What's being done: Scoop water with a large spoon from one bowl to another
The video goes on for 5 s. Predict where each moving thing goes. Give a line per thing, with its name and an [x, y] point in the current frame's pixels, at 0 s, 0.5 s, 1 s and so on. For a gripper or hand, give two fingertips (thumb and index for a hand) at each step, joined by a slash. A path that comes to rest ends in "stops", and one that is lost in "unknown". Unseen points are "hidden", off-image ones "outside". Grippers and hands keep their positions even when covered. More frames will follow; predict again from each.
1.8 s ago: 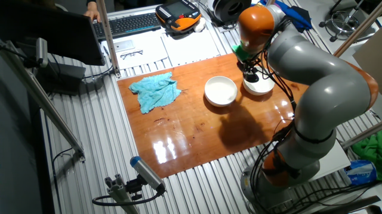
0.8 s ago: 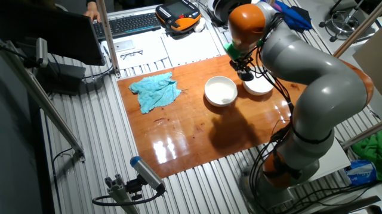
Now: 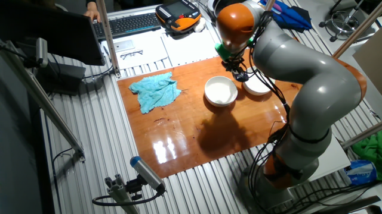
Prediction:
black ladle: [238, 72] [232, 74] [228, 77] [222, 81] [220, 84] stops
gripper: [230, 68]/[233, 72] [225, 70]/[228, 74] [220, 73]/[222, 77] [215, 77]/[217, 81] [213, 82]/[216, 85] [212, 83]/[215, 86] stops

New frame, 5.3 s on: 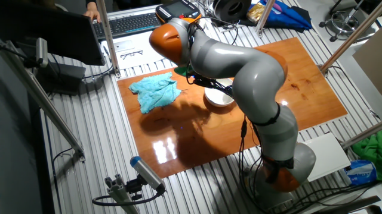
black ladle: [219, 87] [220, 87] [220, 87] [220, 87] [220, 87] [219, 86] [220, 83] [222, 79] [225, 78] [228, 76] [234, 72]
gripper: [211, 85]/[214, 86] [211, 85]/[214, 86] [211, 85]/[214, 86] [211, 85]/[214, 86] [211, 85]/[214, 86] [211, 85]/[214, 86] [212, 80]/[215, 82] [215, 77]/[218, 79] [217, 77]/[220, 79] [221, 74]/[224, 76] [228, 70]/[231, 72]

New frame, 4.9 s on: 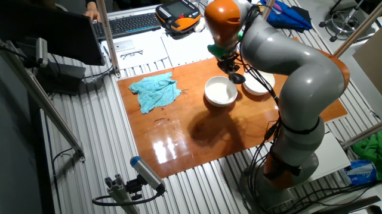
black ladle: [233, 73] [240, 71] [244, 70] [248, 71] [250, 73] [251, 73] [249, 73] [249, 73] stops
gripper: [227, 70]/[230, 73] [235, 68]/[239, 71] [240, 69]/[243, 71] [242, 70]/[246, 72] [244, 70]/[247, 73] [245, 69]/[247, 72] [245, 68]/[246, 71] [245, 68]/[245, 72] [242, 67]/[243, 70] [240, 67]/[241, 70] [239, 67]/[239, 71]

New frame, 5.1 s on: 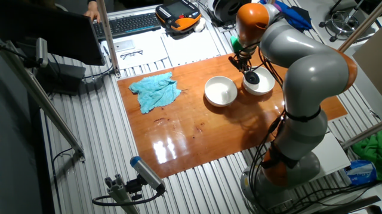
black ladle: [247, 71] [248, 73] [248, 78] [249, 80] stops
gripper: [239, 67]/[240, 71] [240, 68]/[241, 72] [241, 69]/[242, 73] [241, 69]/[242, 73] [239, 68]/[241, 73] [235, 68]/[235, 68] [234, 69]/[234, 69] [233, 70]/[233, 70] [230, 71]/[230, 71] stops

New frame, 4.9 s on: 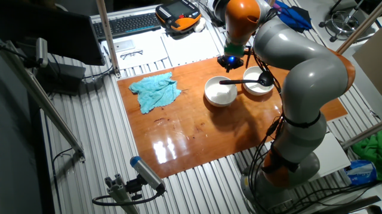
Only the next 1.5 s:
human hand: outside [137, 8]/[136, 14] [144, 9]/[144, 16] [148, 10]/[147, 18]

